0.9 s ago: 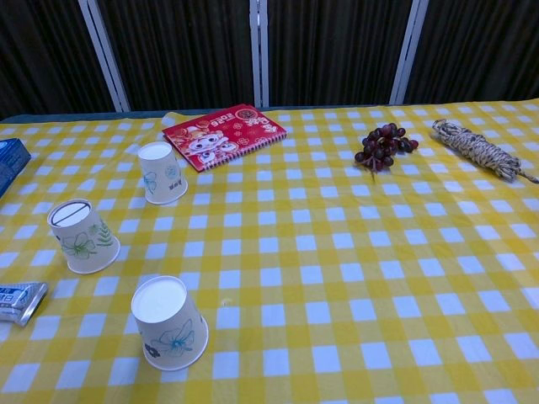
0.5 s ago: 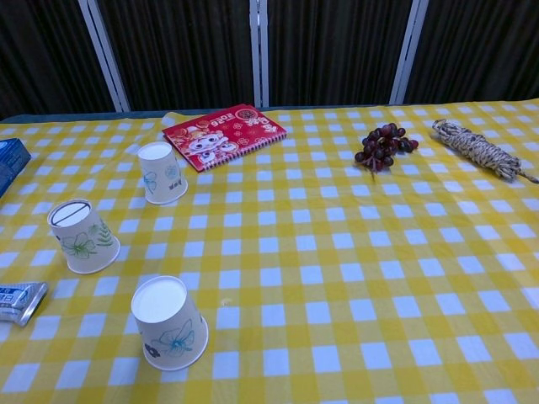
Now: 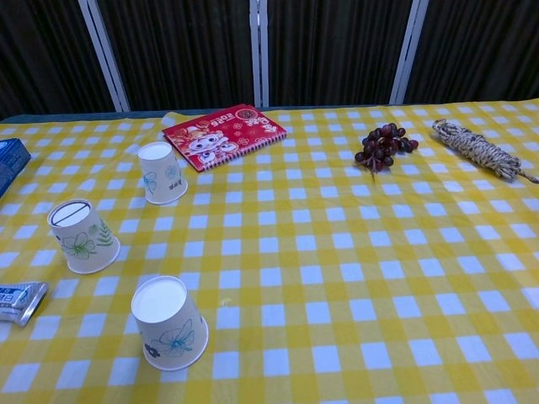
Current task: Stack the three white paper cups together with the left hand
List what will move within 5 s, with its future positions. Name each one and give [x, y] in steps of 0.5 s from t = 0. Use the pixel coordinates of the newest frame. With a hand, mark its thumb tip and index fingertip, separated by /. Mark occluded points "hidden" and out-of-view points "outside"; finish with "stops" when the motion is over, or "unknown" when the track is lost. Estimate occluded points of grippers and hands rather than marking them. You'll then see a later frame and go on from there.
white paper cup with blue flower print: [169, 323] [169, 323] [169, 323] [169, 323] [169, 323] [155, 315] [106, 227] [46, 171] [36, 179] [67, 214] [82, 233]
left five-fingered robot hand: outside outside [3, 275]/[105, 173] [79, 316]/[170, 241] [113, 337]/[185, 277] [120, 331]/[174, 284] [76, 238]/[121, 195] [20, 180]/[55, 138] [8, 188]/[44, 147] [20, 199]/[69, 153] [30, 176]/[93, 90]

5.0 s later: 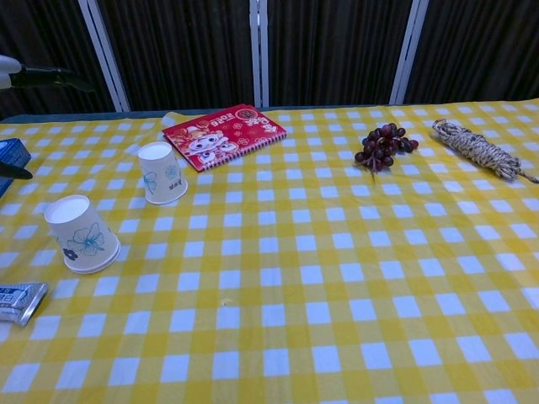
white paper cup with blue flowers and dark lettering: [163, 173] [163, 173] [163, 173] [163, 173] [162, 174] [157, 168] [120, 127] [62, 129] [40, 172] [59, 206] [74, 222]
left five-fingered robot hand: [30, 176]/[93, 90] [58, 159]/[109, 85] [120, 157]/[156, 112] [141, 163]/[172, 129] [144, 170]/[171, 142] [139, 166]/[162, 141] [97, 125]/[124, 96] [30, 128]/[66, 94] [5, 175]/[43, 139] [15, 197]/[67, 148] [9, 191]/[71, 112]

